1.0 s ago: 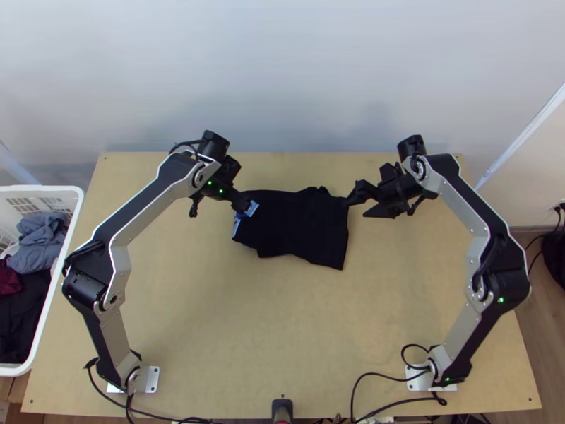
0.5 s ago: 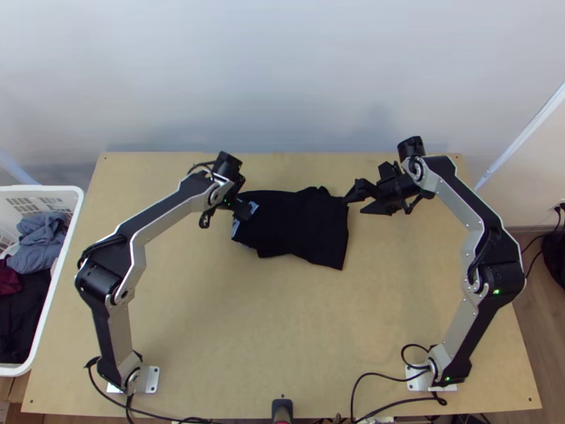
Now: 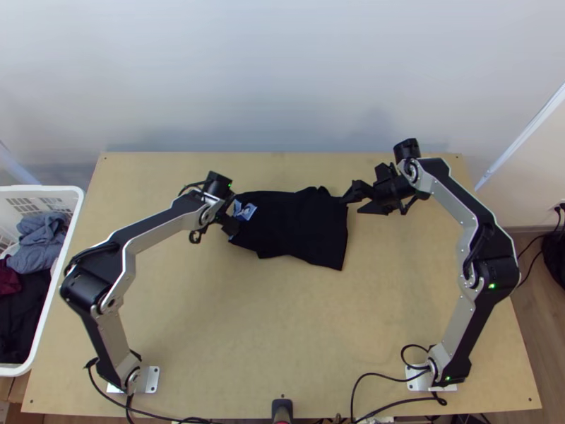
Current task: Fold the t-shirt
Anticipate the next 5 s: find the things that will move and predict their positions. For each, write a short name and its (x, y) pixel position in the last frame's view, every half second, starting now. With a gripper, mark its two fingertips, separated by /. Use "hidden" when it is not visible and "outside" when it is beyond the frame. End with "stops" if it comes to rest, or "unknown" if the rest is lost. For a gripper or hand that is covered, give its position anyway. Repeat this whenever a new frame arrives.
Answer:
black t-shirt with blue print: (294, 225) (293, 223) (291, 222) (290, 220) (357, 185) (411, 182) (428, 187) stops
robot's left gripper: (221, 211)/(221, 211) (213, 218)/(213, 218) (204, 179)/(204, 179) (191, 176)/(191, 176) (188, 174)/(188, 174) (188, 173)/(188, 173) (190, 171)/(190, 171) (180, 167)/(180, 167) (140, 156)/(140, 156) (111, 155)/(111, 155) (17, 142)/(17, 142)
robot's right gripper: (349, 205)/(349, 205) (340, 216)/(340, 216) (309, 216)/(309, 216) (311, 208)/(311, 208) (383, 176)/(383, 176) (444, 185)/(444, 185) (473, 177)/(473, 177) (473, 141)/(473, 141) (420, 165)/(420, 165) (428, 157)/(428, 157) outside

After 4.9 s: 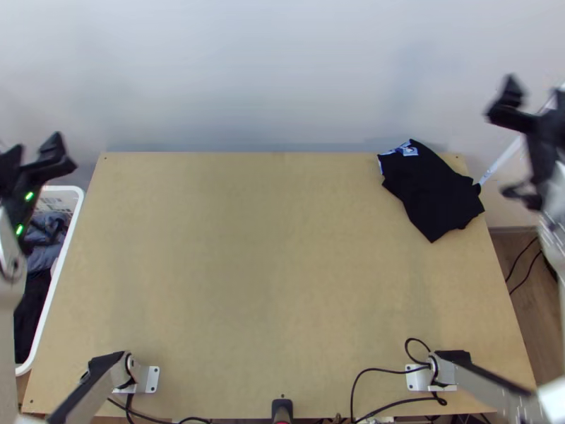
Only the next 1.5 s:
robot's left gripper: (39, 135)/(39, 135) (28, 220)/(28, 220) (86, 253)/(86, 253) (95, 259)/(95, 259)
robot's right gripper: (540, 76)/(540, 76) (544, 212)/(544, 212) (449, 244)/(449, 244) (444, 252)/(444, 252)

